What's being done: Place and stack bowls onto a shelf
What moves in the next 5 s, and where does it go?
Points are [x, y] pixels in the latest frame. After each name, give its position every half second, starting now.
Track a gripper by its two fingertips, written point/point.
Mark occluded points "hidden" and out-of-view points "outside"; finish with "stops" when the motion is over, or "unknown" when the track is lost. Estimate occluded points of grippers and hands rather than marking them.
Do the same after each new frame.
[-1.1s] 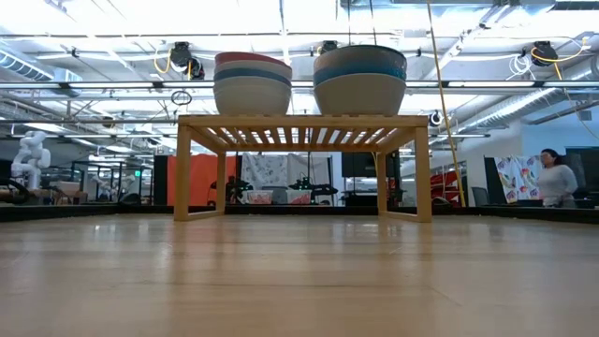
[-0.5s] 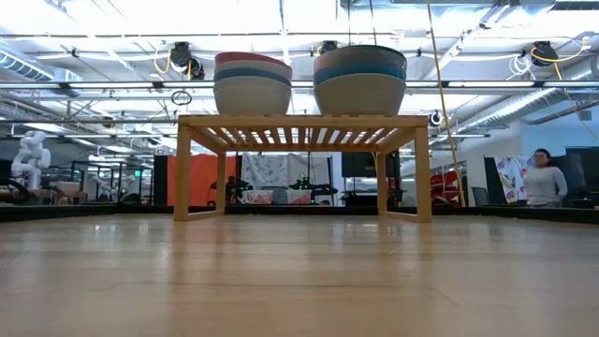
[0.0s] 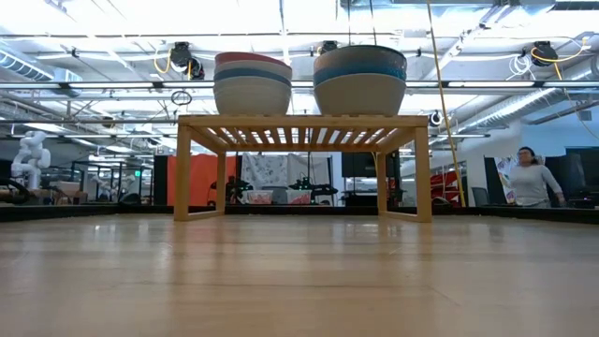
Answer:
robot's left gripper: outside outside outside outside outside outside outside outside [105, 2]/outside [129, 37]/[122, 32] [141, 66]/[134, 62]
robot's right gripper: outside outside outside outside outside outside [463, 23]/[463, 23] [456, 40]/[456, 40] [454, 49]/[454, 49] stops

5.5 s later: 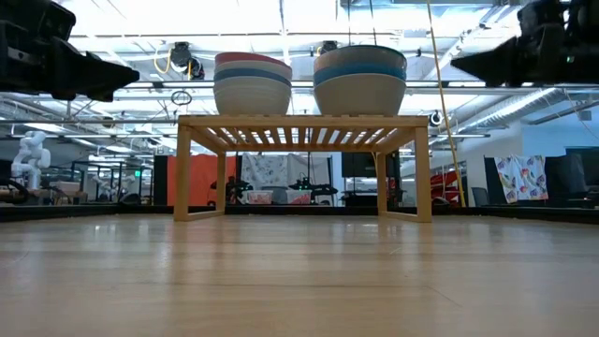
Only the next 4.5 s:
robot's right gripper: [453, 57]/[453, 57] [451, 74]/[451, 74] stops

